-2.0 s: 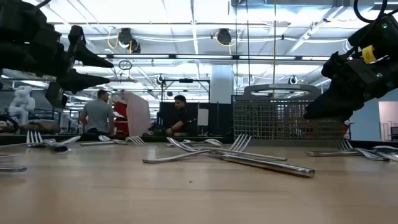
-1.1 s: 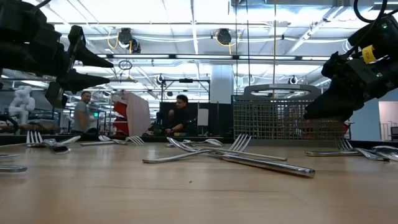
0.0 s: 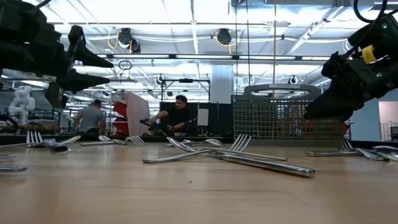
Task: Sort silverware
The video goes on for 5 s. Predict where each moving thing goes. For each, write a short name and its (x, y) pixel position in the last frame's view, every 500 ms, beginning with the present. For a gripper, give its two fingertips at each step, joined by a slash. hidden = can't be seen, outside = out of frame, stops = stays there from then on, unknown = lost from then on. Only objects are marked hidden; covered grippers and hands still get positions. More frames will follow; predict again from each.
robot's left gripper: (114, 67)/(110, 82) (114, 67)/(110, 82) (114, 67)/(110, 82) (114, 67)/(110, 82) (110, 43)/(107, 58) (107, 20)/(106, 15) (126, 8)/outside outside outside (170, 16)/(173, 5) (139, 66)/(142, 58)
robot's right gripper: (305, 108)/(303, 116) (305, 108)/(303, 116) (304, 107)/(302, 114) (297, 96)/(298, 106) (289, 38)/(287, 54) outside/(270, 1) outside outside outside outside outside/(229, 15)

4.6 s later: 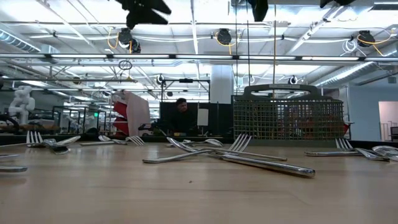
silver fork: (35, 142) (35, 142) (35, 142) (35, 142) (35, 142) (35, 142) (35, 142) (31, 141) (27, 141) stops
robot's left gripper: (169, 26)/(172, 16) (136, 70)/(138, 62) (154, 81)/(150, 75) (168, 95)/(160, 93) (98, 111)/(106, 110) (63, 117)/(76, 123) (49, 137)/(67, 141) (51, 142)/(70, 145) (41, 141)/(62, 144) (42, 143)/(64, 145) (35, 142)/(57, 144)
robot's right gripper: outside (231, 4)/(230, 18) (235, 8)/(234, 25) (265, 12)/(267, 33) (272, 20)/(271, 36) (270, 18)/(269, 34) (264, 7)/(264, 24) (263, 7)/(263, 24) (259, 14)/(260, 29) stops

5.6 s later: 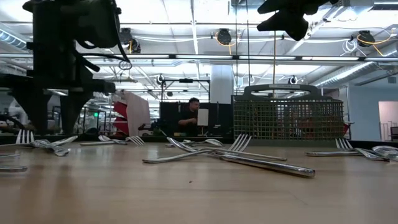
silver table knife: (51, 147) (51, 147) (51, 147) (54, 147) (53, 147) (50, 143) (48, 137) (47, 133) (54, 124) (91, 98) (135, 66)
silver fork: (26, 141) (26, 141) (26, 141) (23, 144) (23, 144) (27, 145) (31, 144) (33, 143) stops
robot's left gripper: (42, 135)/(66, 137) (40, 137)/(65, 138) (42, 141)/(67, 142) (35, 153)/(62, 153) (35, 154)/(62, 153) (43, 154)/(54, 153) (44, 153)/(54, 153) (50, 145)/(60, 145) (62, 131)/(68, 130) (105, 99)/(109, 97) (141, 70)/(144, 67)
robot's right gripper: (259, 13)/(259, 28) (260, 15)/(260, 29) (262, 15)/(261, 30) (264, 16)/(262, 31) (263, 19)/(261, 33) (263, 19)/(261, 33) (266, 23)/(264, 36) (272, 23)/(268, 35) (272, 24)/(268, 35) (270, 21)/(267, 32) (272, 12)/(269, 26)

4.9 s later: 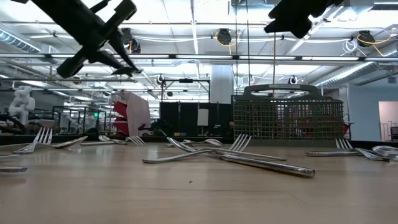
silver table knife: (125, 72) (176, 44) (221, 27) (248, 30) (247, 45) (244, 59) (248, 61) (253, 67) (252, 74) (250, 77) (250, 77)
robot's left gripper: (136, 75)/(139, 72) (181, 48)/(182, 44) (220, 44)/(219, 41) (255, 33)/(254, 30) (250, 55)/(250, 52) (242, 71)/(242, 69) (254, 68)/(253, 66) (255, 71)/(255, 69) (251, 82)/(250, 80) (250, 85)/(249, 83) (251, 85)/(250, 83)
robot's right gripper: (270, 17)/(267, 29) outside/(278, 7) outside outside outside outside stops

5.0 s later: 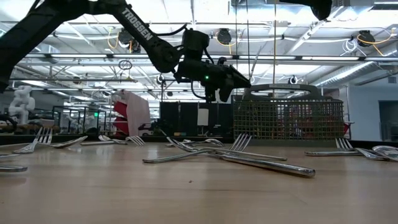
silver table knife: (250, 77) (250, 79) (247, 92) (242, 109) stops
robot's left gripper: (251, 85)/(250, 83) (252, 84)/(251, 82) (250, 89)/(248, 83) (244, 57)/(237, 52) outside outside (209, 51)/(212, 40) (150, 79)/(142, 73) (41, 72)/(13, 59) outside outside
robot's right gripper: outside outside outside/(282, 4) outside/(282, 2) outside outside outside outside outside/(265, 12) outside/(260, 7) outside/(260, 7)

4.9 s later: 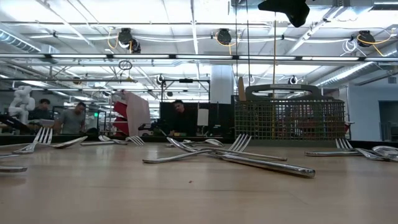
flat-handled silver utensil: (6, 169) (6, 169) (9, 169) (22, 165) (30, 163) (30, 163) (30, 163) (30, 163) (31, 163) stops
slim silver utensil: (5, 156) (5, 156) (6, 157) (30, 159) (45, 160) stops

